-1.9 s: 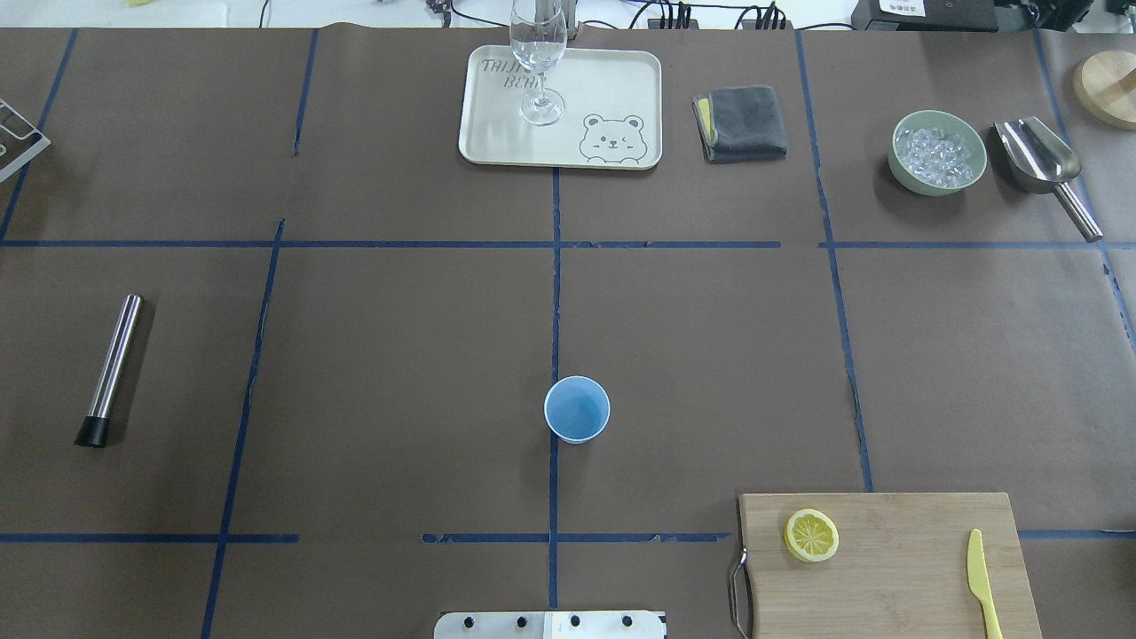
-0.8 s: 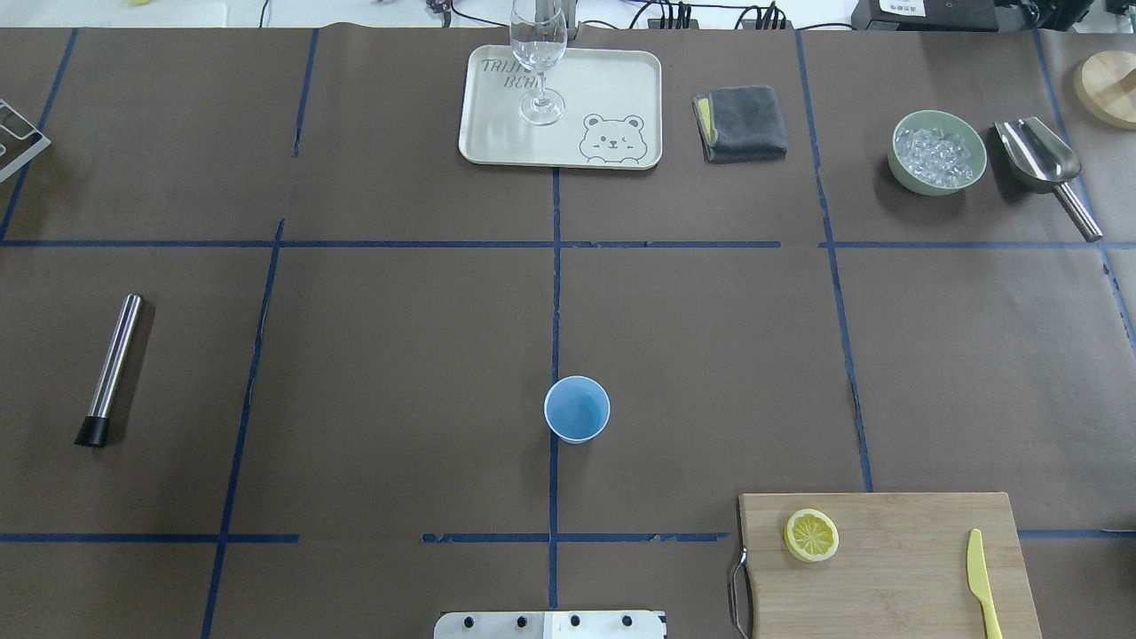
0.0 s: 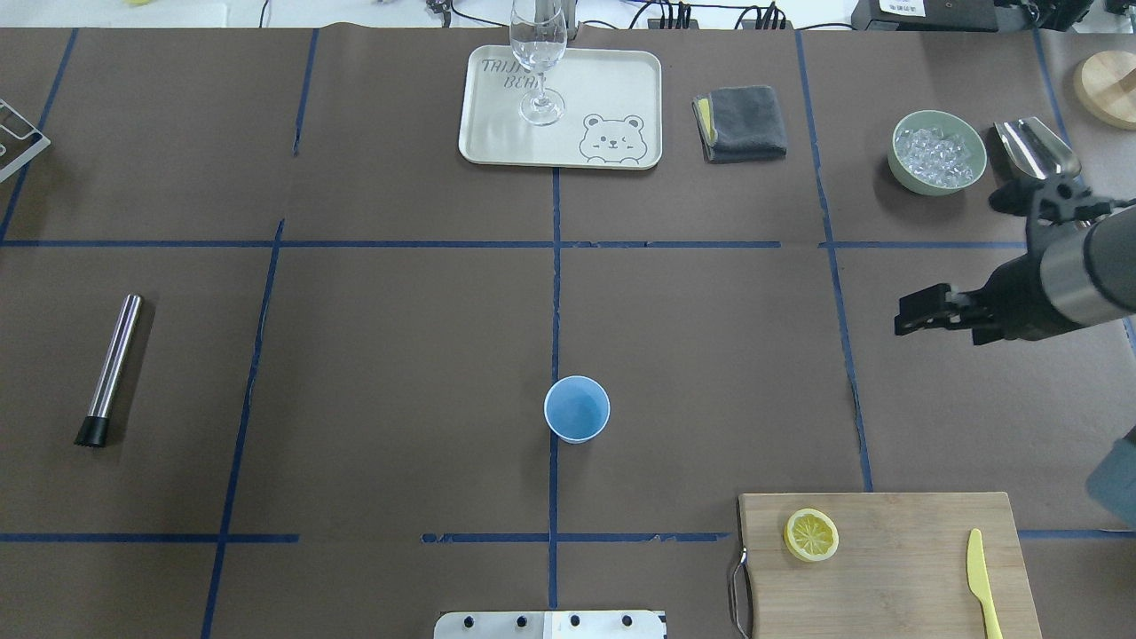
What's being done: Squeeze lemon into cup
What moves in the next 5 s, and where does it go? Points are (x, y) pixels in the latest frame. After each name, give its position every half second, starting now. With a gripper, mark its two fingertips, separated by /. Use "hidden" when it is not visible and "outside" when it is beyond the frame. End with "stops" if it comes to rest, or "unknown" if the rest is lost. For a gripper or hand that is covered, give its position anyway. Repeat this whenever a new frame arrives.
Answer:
robot's right gripper: (904, 325)/(976, 333) (798, 449)/(871, 457) (783, 510)/(856, 513) (782, 542)/(855, 542) (779, 555)/(852, 554) (776, 552)/(849, 551) (778, 547)/(850, 546) (774, 545)/(841, 544) (777, 542)/(835, 542) (782, 540)/(824, 540) (784, 537)/(824, 537)

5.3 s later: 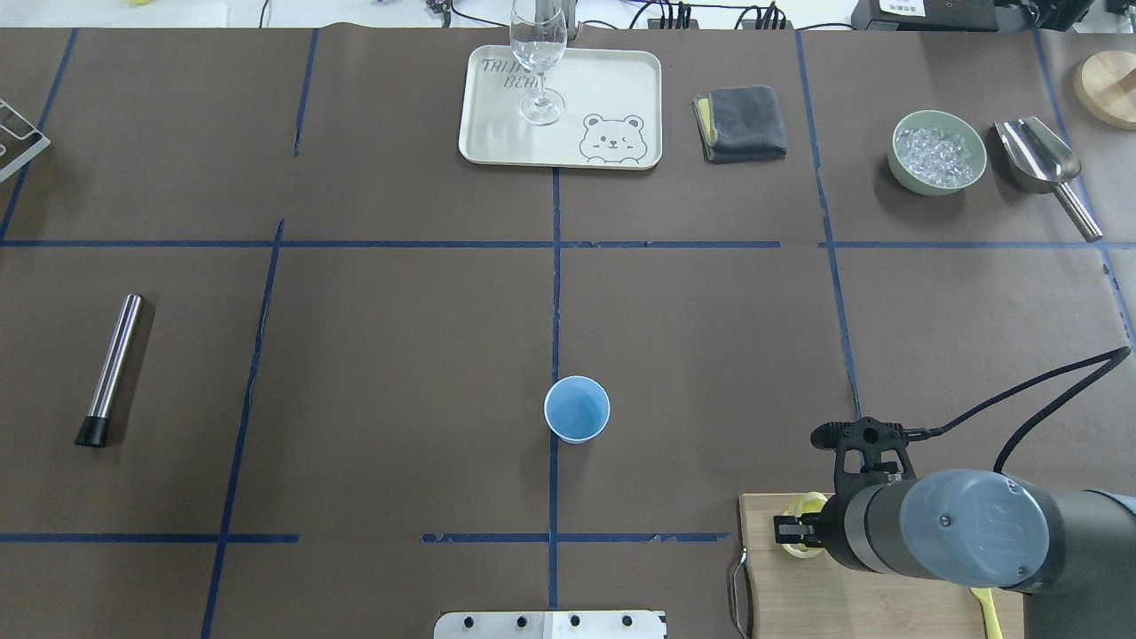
lemon slices: (811, 518) (813, 493) (725, 439) hidden hidden hidden hidden (579, 417) stops
robot's left gripper: outside outside outside outside outside outside outside outside outside outside outside/(41, 232)
robot's right gripper: (786, 530)/(827, 531) (791, 507)/(834, 510) (712, 451)/(758, 456) (585, 396)/(628, 402) (538, 381)/(580, 387) (549, 389)/(589, 395) (543, 393)/(603, 402) (554, 385)/(630, 396) (709, 291)/(791, 291) (874, 212)/(957, 206) (1027, 209)/(1097, 206)

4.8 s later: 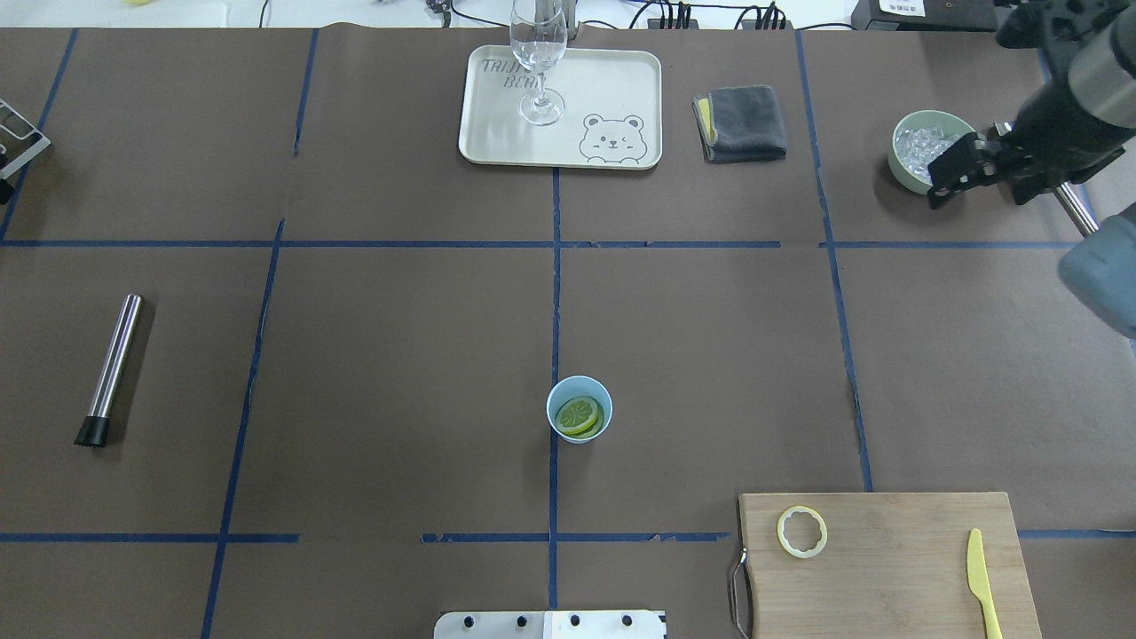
steel muddler with black tip: (110, 371) (110, 371) (110, 371) (110, 371) (110, 371) (116, 343) (127, 295) (179, 222) (398, 184) (475, 211) (531, 246)
robot's left gripper: outside/(21, 211) (8, 274)/(78, 275) (54, 311)/(121, 308) (83, 334)/(146, 335) (91, 341)/(148, 343) (116, 344)/(135, 344) (129, 275)/(148, 279) (214, 168)/(236, 174) (399, 150)/(422, 153) (483, 170)/(509, 172) (533, 265)/(559, 266)
robot's right gripper: (976, 207)/(1050, 203) (1110, 211)/outside (1134, 212)/outside outside outside outside outside outside outside outside outside

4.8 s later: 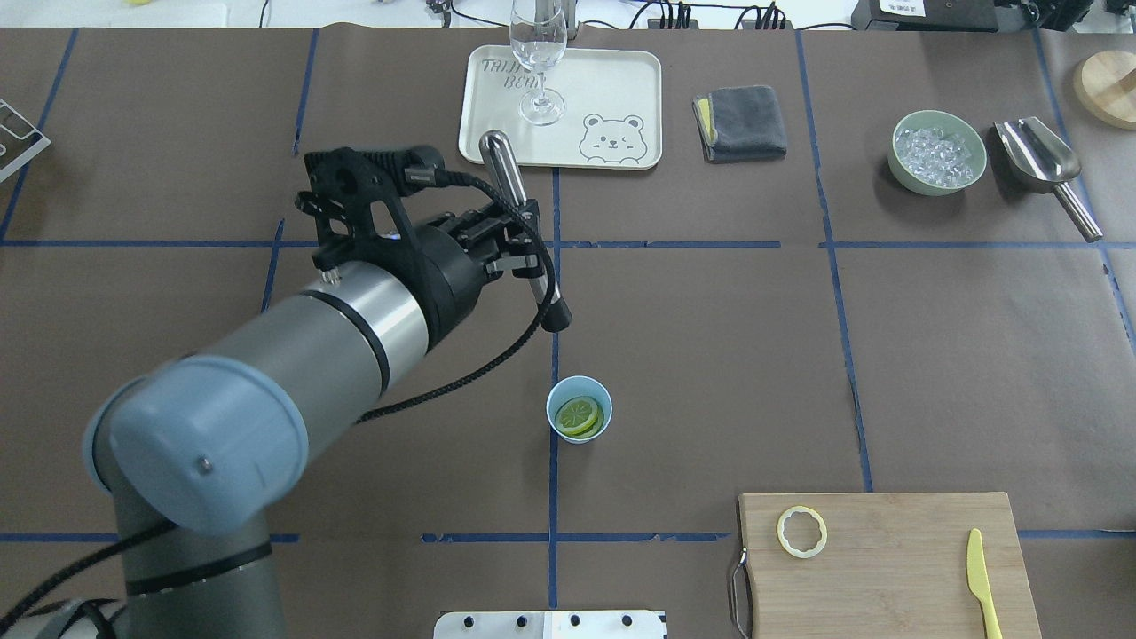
steel muddler with black tip: (525, 231) (543, 279) (559, 326) (560, 337) (561, 348) (566, 366) (572, 360) (550, 295) (442, 221) (267, 238) (143, 287)
robot's left gripper: (526, 242)/(552, 243) (540, 288)/(566, 290) (544, 302)/(568, 304) (544, 311)/(568, 313) (545, 321)/(568, 324) (552, 349)/(574, 352) (561, 348)/(584, 352) (552, 284)/(575, 289) (437, 194)/(458, 200) (251, 205)/(272, 209) (143, 258)/(166, 261)

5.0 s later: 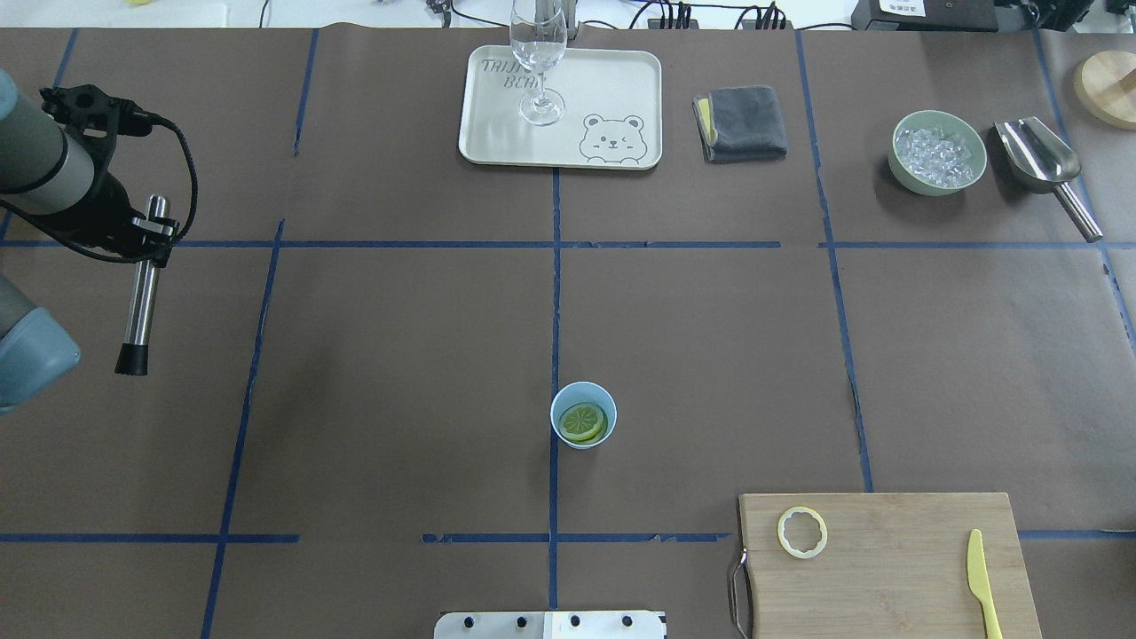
steel muddler with black tip: (144, 286) (134, 318) (125, 348) (130, 351) stops
robot's left gripper: (145, 254)/(168, 258) (126, 312)/(149, 312) (119, 322)/(141, 322) (114, 323)/(145, 323) (84, 289)/(155, 290) outside/(29, 187) outside outside outside stops

